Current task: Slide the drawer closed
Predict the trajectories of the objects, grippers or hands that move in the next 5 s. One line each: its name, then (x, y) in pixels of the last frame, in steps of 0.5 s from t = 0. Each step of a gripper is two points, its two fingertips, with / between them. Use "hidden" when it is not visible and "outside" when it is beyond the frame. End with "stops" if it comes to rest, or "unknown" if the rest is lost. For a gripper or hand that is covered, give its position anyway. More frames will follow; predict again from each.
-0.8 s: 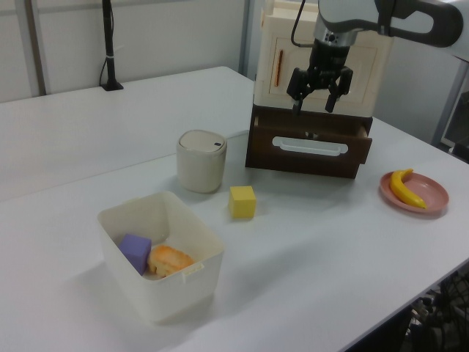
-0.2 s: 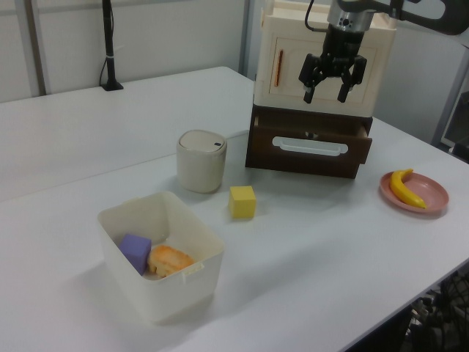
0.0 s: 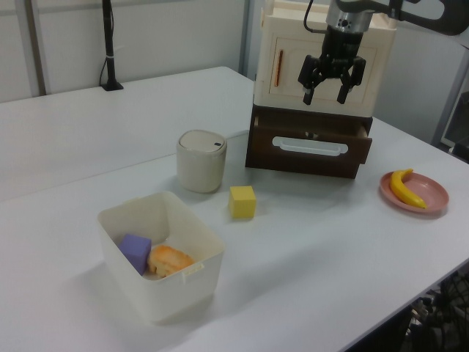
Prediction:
brown drawer with white handle: (311, 142) (311, 142) (311, 142) (311, 142) (311, 142) (311, 142) (311, 142) (311, 139) (311, 135) (311, 131) (311, 129)
gripper: (339, 102)/(308, 104) (339, 103)/(308, 104) (337, 104)/(307, 105) (318, 121)/(315, 121) (300, 157)/(298, 157) (291, 161)/(289, 161) (294, 156)/(292, 156) (295, 152)/(293, 151) (297, 149)/(295, 149) (300, 145)/(298, 145) (302, 140)/(300, 140)

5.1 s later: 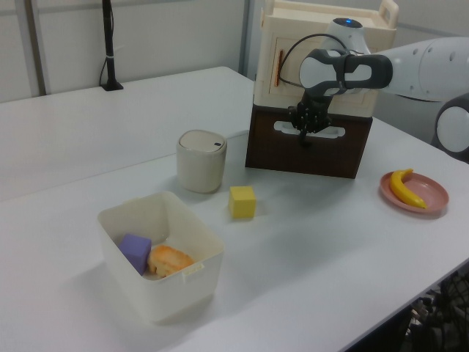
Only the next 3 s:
gripper: (302, 140)/(300, 140) (301, 140)/(299, 139) (278, 156)/(275, 157) (281, 132)/(256, 139) (310, 110)/(280, 118) (311, 111)/(282, 117) (319, 110)/(290, 116)

